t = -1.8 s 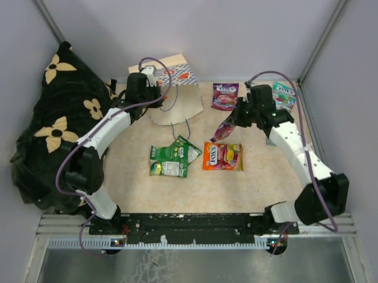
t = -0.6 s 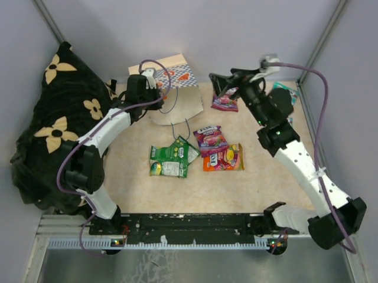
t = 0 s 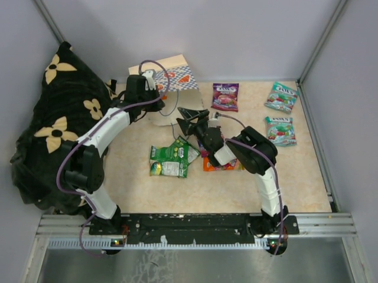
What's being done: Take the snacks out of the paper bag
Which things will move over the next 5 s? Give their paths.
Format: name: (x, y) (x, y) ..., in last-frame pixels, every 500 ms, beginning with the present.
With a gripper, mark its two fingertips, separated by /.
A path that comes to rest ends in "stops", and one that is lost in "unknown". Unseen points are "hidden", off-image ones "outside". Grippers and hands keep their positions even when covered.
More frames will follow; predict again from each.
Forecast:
checkered paper bag: (168, 90) (168, 90) (168, 90) (165, 90) (156, 94) (154, 98) (152, 98) (149, 98) (148, 99) (152, 103) (150, 104)
robot's left gripper: (164, 105)/(164, 105) (164, 105)/(164, 105) (162, 102)/(162, 102) (163, 99)/(163, 99) (168, 98)/(168, 98) (167, 99)/(167, 99) (168, 102)/(168, 102) (167, 103)/(167, 103) (169, 105)/(169, 105) (173, 108)/(173, 108) (164, 105)/(164, 105)
robot's right gripper: (179, 108)/(177, 118) (172, 101)/(169, 114) (183, 114)/(181, 127) (170, 101)/(170, 110) (159, 94)/(160, 106) (163, 113)/(166, 124) (152, 100)/(155, 109) (149, 103)/(152, 113) (146, 102)/(150, 111) (133, 122)/(135, 125) (152, 127)/(153, 127)

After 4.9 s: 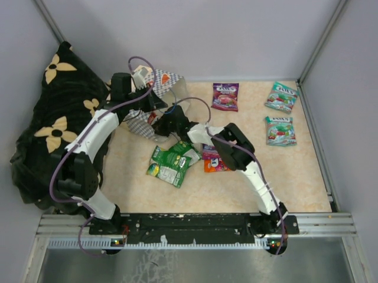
checkered paper bag: (150, 104) (148, 99) (153, 97) (155, 84) (134, 87) (124, 81) (117, 82) (120, 84) stops
purple candy packet: (225, 97) (225, 97) (225, 97) (225, 97) (225, 97) (225, 97) (225, 97) (225, 97) (229, 96) (247, 99) (253, 100)
orange candy packet: (154, 120) (179, 107) hidden (190, 146) (191, 144) stops
robot's left gripper: (166, 105)/(166, 105) (155, 99)/(155, 99) (154, 81)/(154, 81) (137, 64)/(137, 64) (116, 73)/(116, 73) (102, 72)/(102, 72) (81, 62)/(87, 46) (117, 59)/(135, 56) (156, 108)/(174, 111) (161, 111)/(178, 114) (196, 144)/(211, 156)
robot's right gripper: (149, 129)/(149, 129) (179, 111)/(179, 111) (228, 122)/(229, 122) (201, 140)/(220, 129) (187, 130)/(206, 121) (180, 129)/(198, 123) (190, 120)/(209, 118) (217, 89)/(233, 89) (221, 98)/(234, 97) (247, 102)/(261, 102) (248, 96)/(266, 99)

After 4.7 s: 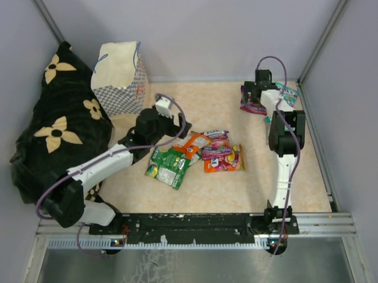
orange candy packet: (224, 158) (224, 158) (223, 159) (236, 155) (240, 120) (220, 100) (210, 96) (215, 97) (215, 97) (217, 97) (219, 97)
orange candy packet: (191, 144) (192, 142) (193, 140) (183, 134) stops
green candy packet: (168, 168) (163, 170) (158, 173) (148, 171) stops
green candy packet: (182, 155) (178, 154) (175, 153) hidden (162, 144) stops
robot's left gripper: (175, 119)/(192, 125) (188, 152)/(205, 160) (177, 157)/(195, 160) (160, 147)/(178, 146) (158, 151)/(176, 151) (157, 155)/(175, 154) (155, 155)/(173, 154) (155, 157)/(173, 156) (159, 154)/(176, 155) (159, 156)/(177, 156) (161, 157)/(178, 158)
robot's right gripper: (247, 101)/(265, 102) (243, 126)/(257, 130) (237, 154)/(243, 156) (253, 153)/(253, 153) (252, 111)/(252, 111) (225, 94)/(225, 94) (222, 93)/(222, 93) (223, 92)/(222, 109) (209, 68)/(227, 72) (211, 104)/(228, 101) (214, 101)/(230, 105)

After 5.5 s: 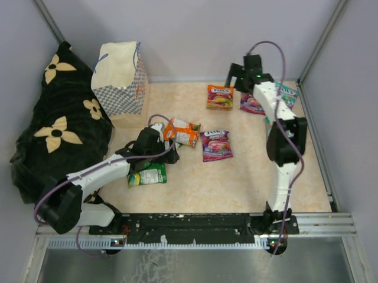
teal candy packet: (281, 131) (281, 131) (281, 131) (283, 131) (285, 130) (288, 129) stops
robot's left gripper: (161, 157)/(178, 157) (165, 157)/(181, 158) (166, 157)/(182, 159) (167, 159)/(183, 161) (170, 154)/(186, 156) (175, 152)/(190, 154) (174, 154)/(190, 156) stops
robot's right gripper: (228, 86)/(246, 91) (272, 111)/(286, 119) (272, 134)/(285, 142) (282, 133)/(297, 143) (286, 92)/(307, 97) (274, 131)/(292, 134) (277, 129)/(294, 139) (288, 84)/(307, 93) (264, 108)/(282, 109) (269, 110)/(287, 109) (277, 108)/(295, 111)

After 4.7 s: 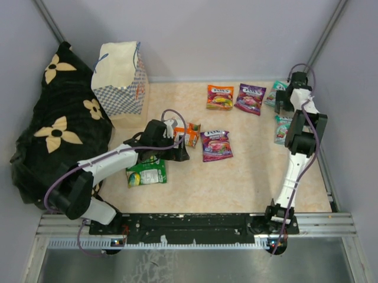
purple candy packet: (216, 146) (216, 146) (216, 146) (216, 146) (216, 146) (216, 146) (216, 146) (216, 145) (239, 141) (246, 140) (249, 139)
robot's left gripper: (173, 156)/(188, 158) (173, 156)/(189, 158) (173, 156)/(188, 158) (172, 157)/(188, 159) (172, 158)/(188, 160) (172, 158)/(188, 160) (163, 152)/(180, 153) (156, 130)/(174, 130) (162, 122)/(178, 123) (174, 126)/(186, 127) (188, 126)/(188, 126)
robot's right gripper: (279, 114)/(298, 114) (270, 92)/(289, 94) (263, 99)/(282, 98) (267, 105)/(285, 103) (277, 109)/(296, 108) (273, 92)/(293, 93) (210, 139)/(224, 136) (209, 145)/(224, 143) (232, 141)/(248, 142) (245, 136)/(262, 137) (227, 119)/(246, 118)

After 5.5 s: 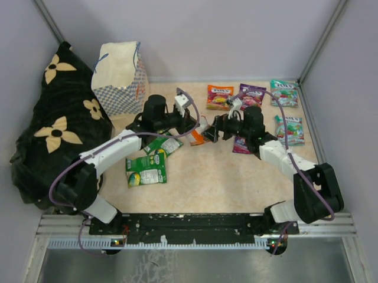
orange candy packet: (198, 131) (202, 130) (210, 131) (210, 137) (211, 136) (211, 135) stops
green candy packet: (162, 144) (162, 144) (162, 144) (162, 144) (162, 144) (162, 144) (162, 144) (162, 144) (162, 144) (168, 134) (181, 115)
robot's left gripper: (200, 124)/(200, 124) (195, 114)/(201, 124) (168, 102)/(185, 107) (159, 117)/(176, 118) (188, 131)/(195, 132) (199, 127)/(204, 128) (199, 121)/(205, 122) (156, 114)/(172, 113) (144, 127)/(161, 123) (144, 133)/(161, 130) (139, 115)/(154, 110)
robot's right gripper: (202, 133)/(214, 127) (202, 135)/(202, 135) (216, 131)/(218, 130) (193, 150)/(212, 142) (212, 122)/(217, 121) (217, 140)/(219, 140) (213, 140)/(221, 140) (185, 122)/(197, 118) (170, 139)/(178, 136) (176, 133)/(176, 133) (166, 109)/(166, 109)

